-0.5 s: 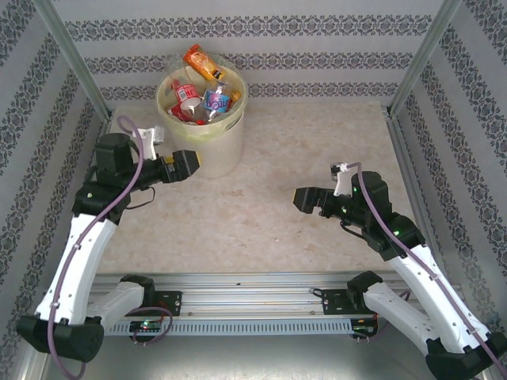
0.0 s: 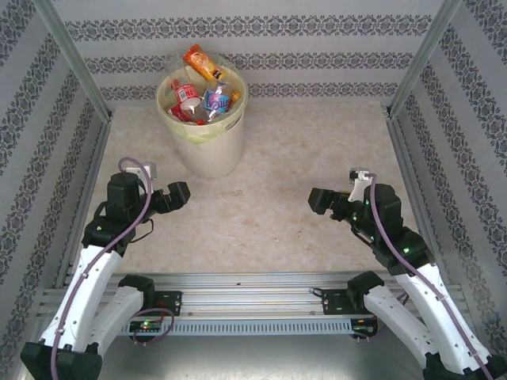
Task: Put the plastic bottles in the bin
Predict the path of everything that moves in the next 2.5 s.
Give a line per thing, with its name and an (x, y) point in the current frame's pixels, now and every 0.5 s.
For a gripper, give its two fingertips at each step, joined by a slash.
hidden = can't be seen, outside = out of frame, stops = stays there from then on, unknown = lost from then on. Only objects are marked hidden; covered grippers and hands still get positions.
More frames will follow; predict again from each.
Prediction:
robot's left gripper: (161, 192)/(186, 187) (141, 194)/(170, 190) (148, 183)/(176, 183) (148, 178)/(176, 177) stops
robot's right gripper: (312, 190)/(337, 193) (312, 193)/(338, 193) (319, 192)/(348, 194) (339, 188)/(368, 194) (341, 178)/(369, 184) (335, 170)/(362, 173)

